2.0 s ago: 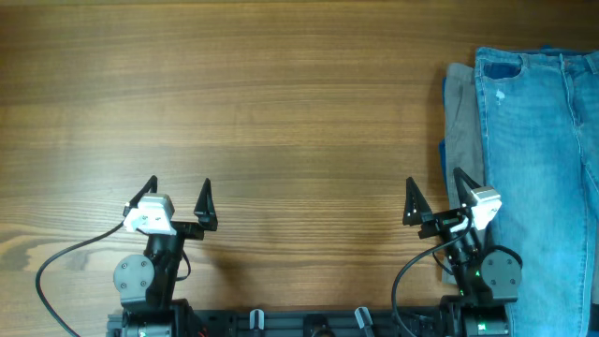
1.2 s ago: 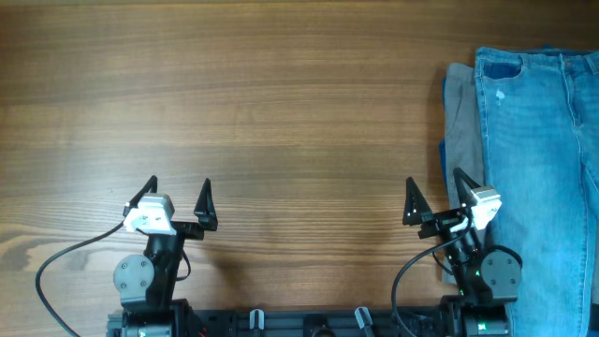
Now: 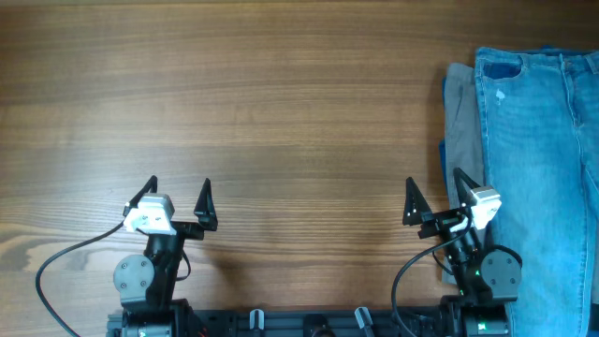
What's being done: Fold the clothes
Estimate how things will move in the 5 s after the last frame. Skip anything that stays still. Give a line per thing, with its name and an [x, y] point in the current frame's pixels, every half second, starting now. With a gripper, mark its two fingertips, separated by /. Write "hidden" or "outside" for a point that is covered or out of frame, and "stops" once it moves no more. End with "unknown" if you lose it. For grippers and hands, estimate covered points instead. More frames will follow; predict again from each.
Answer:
light blue jeans: [543, 192] [543, 192] [543, 192] [543, 192] [543, 192] [529, 192] [459, 195] [388, 198] [324, 201] [283, 202] [242, 204]
robot's left gripper: [156, 177]/[205, 180] [152, 178]/[201, 179] [161, 166]/[213, 180] [140, 108]/[192, 102] [149, 105]/[197, 98] [148, 102]/[197, 96] [97, 75]/[156, 69] [33, 99]/[110, 83] [226, 102]/[226, 102] [105, 128]/[105, 128] [191, 128]/[191, 128]
robot's right gripper: [409, 178]/[454, 169] [409, 178]/[454, 168] [406, 180]/[441, 169] [414, 94]/[462, 99] [490, 88]/[515, 102] [477, 99]/[485, 103] outside [238, 142]/[279, 107] [386, 57]/[431, 69] [382, 84]/[423, 92] [363, 99]/[389, 103]

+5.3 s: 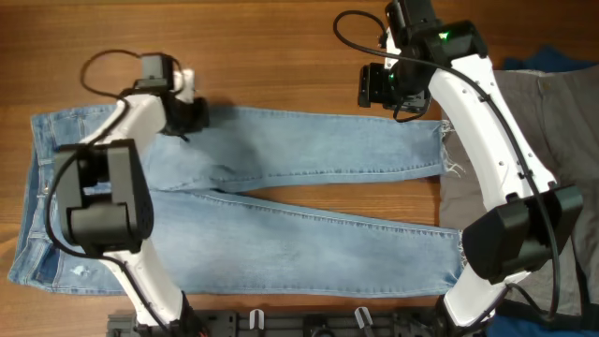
light blue jeans: [217, 205] [190, 196] [187, 195] [189, 192] [189, 192] [204, 179] [208, 176] [208, 176] [207, 176] [202, 172] [195, 167]
robot's left gripper: [205, 125]/[205, 125] [118, 98]/[118, 98] [91, 106]/[124, 93] [89, 114]/[130, 98] [88, 116]/[132, 99] [86, 113]/[132, 95] outside [23, 274]/[23, 256] [23, 253]/[21, 231] [32, 252]/[31, 220] [55, 282]/[56, 255]
robot's right gripper: [360, 100]/[392, 103] [361, 120]/[389, 124] [350, 114]/[353, 115] [385, 69]/[393, 73] [383, 93]/[395, 95] [388, 34]/[405, 35] [405, 87]/[448, 95] [397, 181]/[429, 197] [404, 248]/[429, 267] [414, 215]/[415, 215] [405, 163]/[406, 164]

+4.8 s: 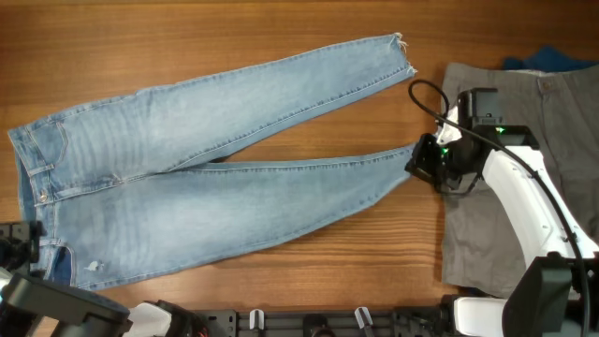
light blue jeans: [195, 167] [195, 167] [195, 164] [196, 157] [192, 154] [184, 157] [184, 157] [187, 155] [197, 151] [197, 150] [202, 145]
robot's left gripper: [42, 268]/[44, 236] [76, 290]/[77, 269] [72, 283]/[71, 280] outside [10, 227]/[10, 227] [18, 218]/[20, 212] [33, 204]/[42, 188] [80, 180]/[90, 167] [80, 179]/[91, 165] [89, 174]/[102, 160] [89, 174]/[102, 159]
robot's right gripper: [408, 168]/[408, 168] [405, 163]/[406, 163] [405, 162]/[406, 163] [414, 104]/[414, 104] [387, 66]/[387, 66] [344, 39]/[366, 55] [352, 60]/[371, 64] [350, 58]/[350, 58] [385, 69]/[403, 79] [371, 69]/[383, 73] [376, 48]/[377, 49]

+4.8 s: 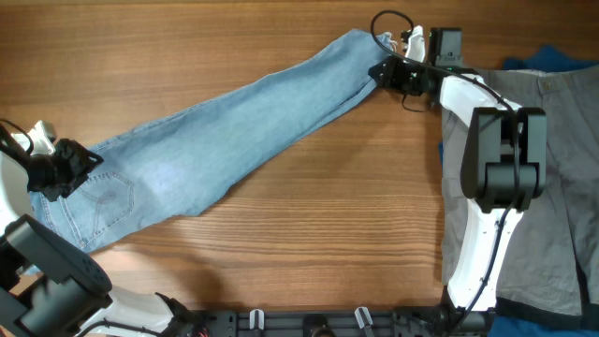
light blue jeans: [197, 150] [210, 138] [210, 138] [212, 137] [216, 136] [217, 136] [240, 135] [275, 126] [265, 132] [257, 137] [258, 140]
robot's left gripper: [89, 174]/[102, 160] [89, 174]/[102, 160] [89, 174]/[102, 159] [89, 174]/[103, 160] [88, 174]/[102, 159] [94, 177]/[107, 162] [88, 164]/[99, 151] [15, 112]/[39, 95] [18, 115]/[41, 97] [18, 115]/[42, 97] [112, 133]/[134, 116]
robot's right gripper: [371, 70]/[376, 73] [375, 56]/[386, 64] [372, 58]/[384, 64] [371, 45]/[371, 45] [391, 62]/[414, 72] [385, 53]/[403, 62] [395, 56]/[396, 56] [395, 10]/[396, 10] [250, 110]/[251, 109] [196, 158]/[212, 147] [339, 134]/[340, 134]

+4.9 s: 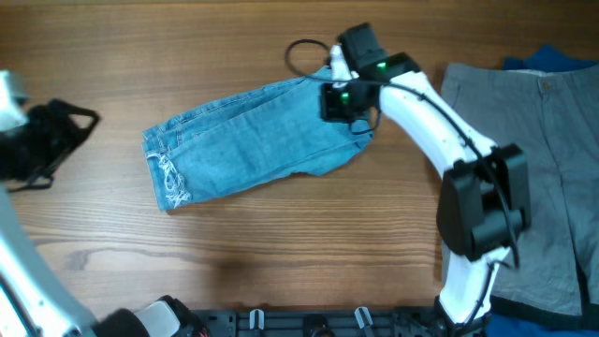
light blue jeans: [258, 139] [258, 140] [258, 141] [258, 141] [261, 141] [254, 134] [241, 126] [244, 129] [248, 132] [247, 131] [262, 132]
robot's left gripper: [78, 138]/[101, 117] [214, 162]/[216, 161] [203, 153]/[215, 147] [149, 175]/[181, 151] [165, 182]/[190, 166] [178, 171]/[179, 170] [179, 136]/[181, 136] [176, 118]/[178, 117] [179, 123]/[181, 122] [179, 123]/[181, 122] [204, 117]/[206, 117]
robot's right gripper: [324, 116]/[326, 117] [344, 137]/[344, 137] [270, 184]/[270, 184] [267, 186]/[268, 186] [267, 186]/[268, 186] [267, 184]/[267, 184] [258, 142]/[258, 142] [249, 173]/[249, 173] [265, 134]/[265, 134] [237, 185]/[237, 185] [306, 121]/[307, 121]

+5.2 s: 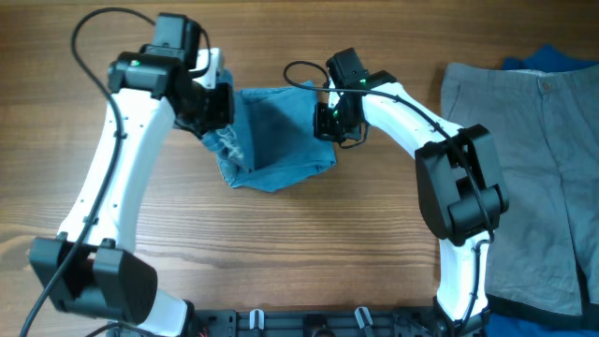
light blue jeans: [268, 133] [279, 135] [280, 134] [285, 139] [283, 136] [281, 121] [280, 110] [279, 107] [195, 95] [133, 87] [132, 87]
robot's left gripper: [226, 118]/[229, 118] [273, 119]/[315, 121] [244, 136]/[249, 135] [256, 175]/[275, 168] [253, 189]/[253, 189] [245, 154]/[269, 127] [266, 153]/[288, 123] [278, 131]/[280, 130] [138, 97]/[139, 94] [116, 120]/[132, 96] [86, 133]/[151, 128]
robot's right gripper: [320, 136]/[320, 136] [370, 88]/[378, 91] [302, 118]/[304, 117] [322, 142]/[322, 142] [330, 121]/[332, 121] [321, 103]/[324, 103] [310, 127]/[313, 127] [313, 150]/[314, 150] [326, 127]/[326, 127] [335, 108]/[349, 108] [386, 114]/[443, 106]

